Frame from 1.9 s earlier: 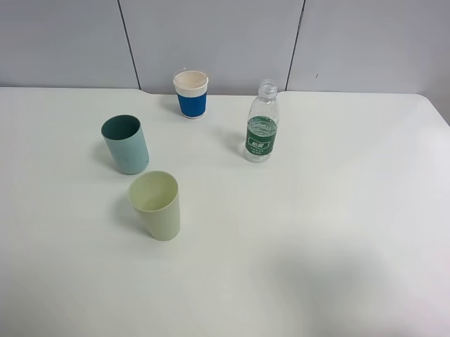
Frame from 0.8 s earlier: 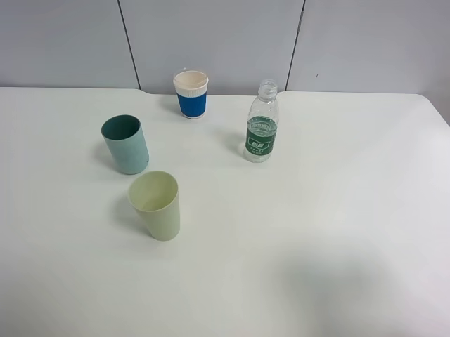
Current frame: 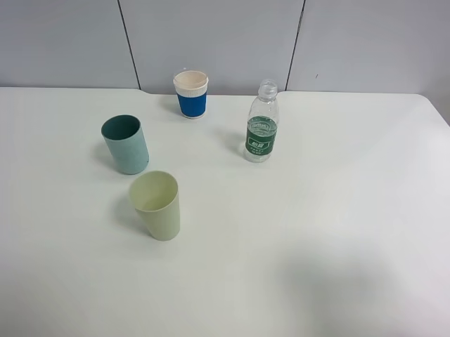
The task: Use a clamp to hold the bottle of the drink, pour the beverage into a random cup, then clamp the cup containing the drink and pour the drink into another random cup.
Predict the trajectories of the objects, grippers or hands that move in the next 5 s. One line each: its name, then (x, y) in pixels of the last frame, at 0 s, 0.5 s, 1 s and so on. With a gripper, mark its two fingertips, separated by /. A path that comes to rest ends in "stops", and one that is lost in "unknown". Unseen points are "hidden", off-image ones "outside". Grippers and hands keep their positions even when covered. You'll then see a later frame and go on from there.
black robot gripper: outside outside outside outside outside outside outside outside (78, 241)/(25, 198) (115, 240)/(61, 200) (129, 238)/(79, 205)

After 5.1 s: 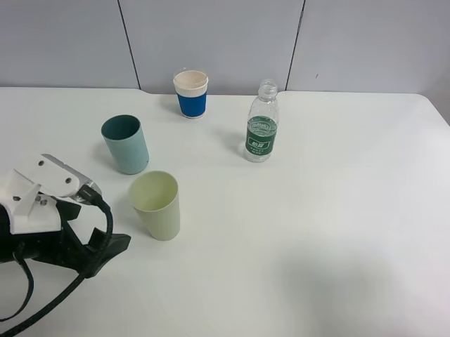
pale green plastic cup: (156, 204) (156, 204) (156, 204) (156, 204) (156, 204) (156, 204) (162, 201) (159, 195) (131, 172) (82, 164) (55, 148)
black robot gripper: (130, 238)/(81, 206) (140, 231)/(93, 196) (150, 232)/(105, 195) (156, 253)/(116, 215) (174, 238)/(132, 197) (189, 230)/(146, 188) (186, 218)/(152, 192) (183, 212)/(149, 186) (157, 183)/(116, 169) (108, 169)/(67, 164) (80, 152)/(38, 151)

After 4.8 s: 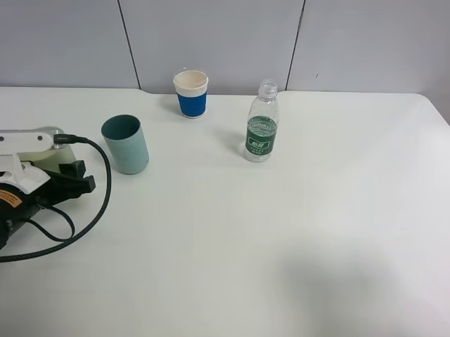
pale green plastic cup: (56, 159) (54, 136) (56, 110) (58, 93) (62, 80) (70, 74) (73, 72) (72, 73) (72, 73) stops
black robot gripper: (83, 162)/(41, 161) (78, 141)/(35, 139) (79, 116)/(34, 112) (80, 105)/(36, 92) (83, 96)/(41, 74) (85, 94)/(49, 61) (84, 96)/(54, 56) (81, 97)/(54, 56) (79, 97)/(53, 56) (76, 98)/(52, 55) (72, 98)/(50, 54)

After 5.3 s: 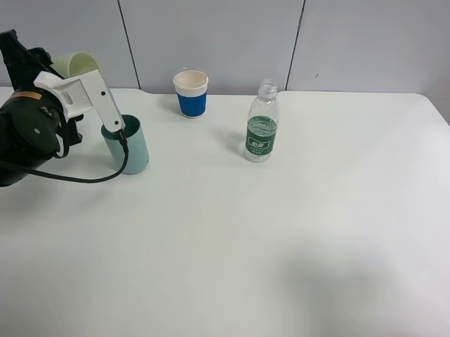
pale green plastic cup: (67, 73) (66, 73) (67, 71) (72, 68) (77, 65) (80, 63) (83, 61) (88, 64) (95, 59) (112, 67) (131, 104)
black robot gripper: (70, 98)/(49, 53) (68, 98)/(48, 52) (67, 96)/(50, 48) (68, 91)/(57, 43) (69, 86)/(66, 38) (67, 82)/(77, 36) (74, 81)/(77, 34) (94, 85)/(68, 45) (115, 77)/(67, 50) (145, 87)/(88, 61) (173, 128)/(115, 97)

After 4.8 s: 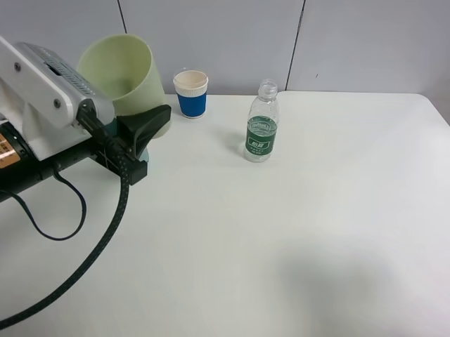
pale green plastic cup: (127, 84) (138, 134) (155, 161) (157, 166) (160, 174) (165, 178) (168, 178) (170, 177) (173, 182) (170, 185) (169, 185)
black robot gripper: (170, 108)/(109, 79) (178, 157)/(123, 123) (189, 181)/(141, 150) (187, 182)/(144, 154) (186, 188)/(148, 163) (189, 193)/(154, 167) (192, 193)/(157, 167) (193, 192)/(159, 166) (195, 198)/(161, 172) (198, 203)/(159, 168) (190, 213)/(150, 173)

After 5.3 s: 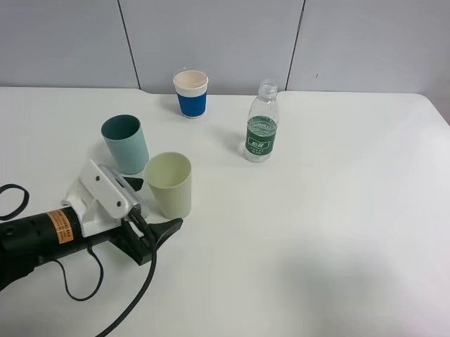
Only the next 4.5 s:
black robot gripper: (183, 220)/(143, 180) (157, 218)/(113, 176) (129, 183)/(75, 143) outside outside outside outside outside outside outside

